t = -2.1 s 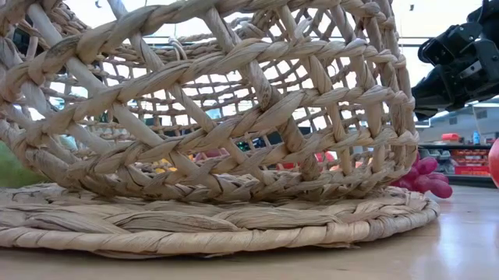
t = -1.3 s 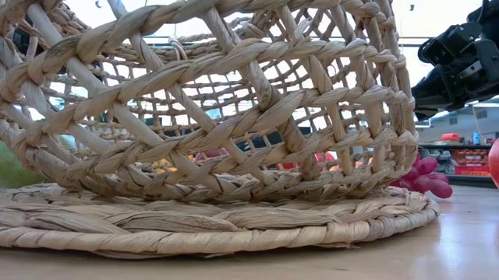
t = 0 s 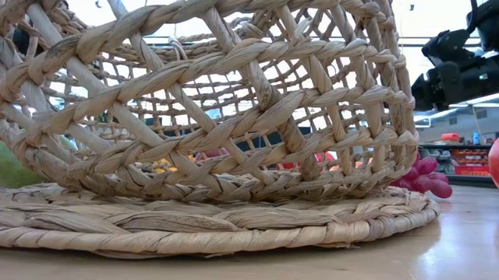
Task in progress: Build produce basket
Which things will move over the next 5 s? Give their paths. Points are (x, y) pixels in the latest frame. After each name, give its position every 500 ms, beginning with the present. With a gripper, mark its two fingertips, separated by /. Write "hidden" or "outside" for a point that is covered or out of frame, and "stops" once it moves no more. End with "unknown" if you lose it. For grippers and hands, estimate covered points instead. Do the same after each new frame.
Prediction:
purple grape bunch: (416, 177) (416, 177) (416, 177) (416, 177) (416, 177) (416, 177) (416, 177) (416, 177) (394, 162) (339, 125) (296, 81)
left gripper: (97, 110)/(82, 110) (113, 80)/(94, 80) (129, 51)/(105, 51) (151, 23)/(121, 27) (183, 16)/(145, 23) (201, 26)/(157, 38) (205, 27)/(160, 41) stops
right gripper: (379, 110)/(393, 114) (373, 97)/(389, 103) (368, 84)/(385, 92) (377, 108)/(402, 110) (388, 138)/(425, 138) (384, 145)/(420, 144) (379, 140)/(411, 141) (373, 133)/(400, 134) (357, 116)/(379, 118) (326, 85)/(342, 87) (295, 47)/(307, 49)

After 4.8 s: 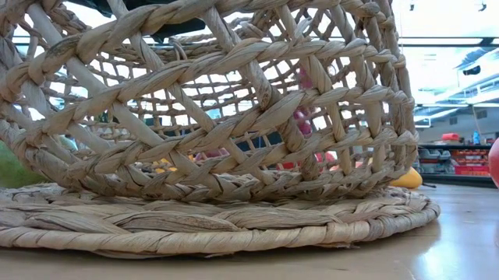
purple grape bunch: (306, 103) hidden hidden hidden hidden hidden (230, 19) (226, 98) (224, 152) stops
left gripper: (205, 26)/(161, 40) (205, 26)/(161, 40) (205, 26)/(161, 40) (205, 26)/(160, 41) (205, 27)/(160, 42) (204, 28)/(159, 43) (200, 24)/(155, 42) (184, 24)/(127, 28) (131, 11)/(88, 7) (90, 25)/(62, 23) (55, 58)/(23, 58)

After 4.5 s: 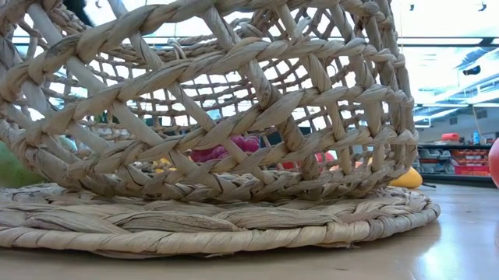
left gripper: (90, 25)/(62, 23) (55, 58)/(23, 58) outside outside outside outside (31, 51)/(16, 62) outside outside outside outside

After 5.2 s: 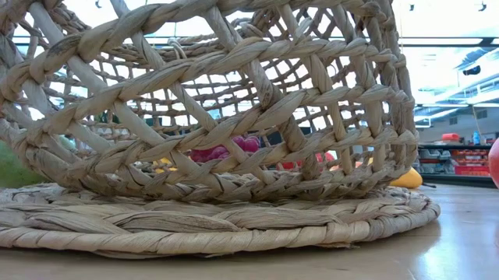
red tomato: hidden (125, 0) (153, 0) hidden hidden (162, 98) (155, 124) (160, 126) stops

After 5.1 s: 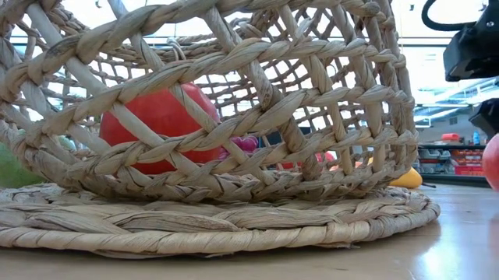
red tomato: (160, 126) (160, 126) (160, 126) (165, 126) (175, 127) (184, 127) stops
red apple: (496, 162) hidden hidden hidden hidden hidden hidden (123, 135) (99, 135) stops
yellow pear: (394, 174) (394, 174) (394, 174) (394, 174) (394, 174) (394, 174) (394, 174) (394, 174) (394, 174) (386, 172) (365, 167)
right gripper: outside outside outside outside outside outside outside (366, 139)/(405, 147) (380, 170)/(417, 176) (387, 176)/(420, 183) (381, 162)/(412, 167)

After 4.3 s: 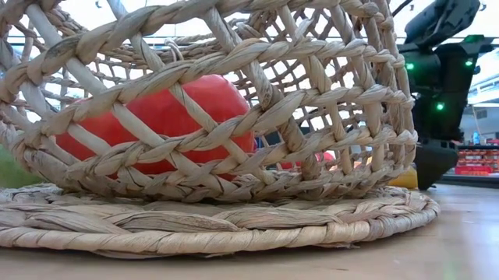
yellow pear: (394, 174) (373, 169) (353, 164) (345, 162) (345, 162) (338, 137) (328, 96) hidden hidden hidden hidden
right gripper: (390, 182)/(423, 190) (383, 168)/(415, 174) (377, 153)/(407, 157) (368, 140)/(402, 145) (362, 167)/(395, 174) (350, 152)/(381, 161) (334, 111)/(363, 119) (315, 49)/(340, 55) outside outside outside

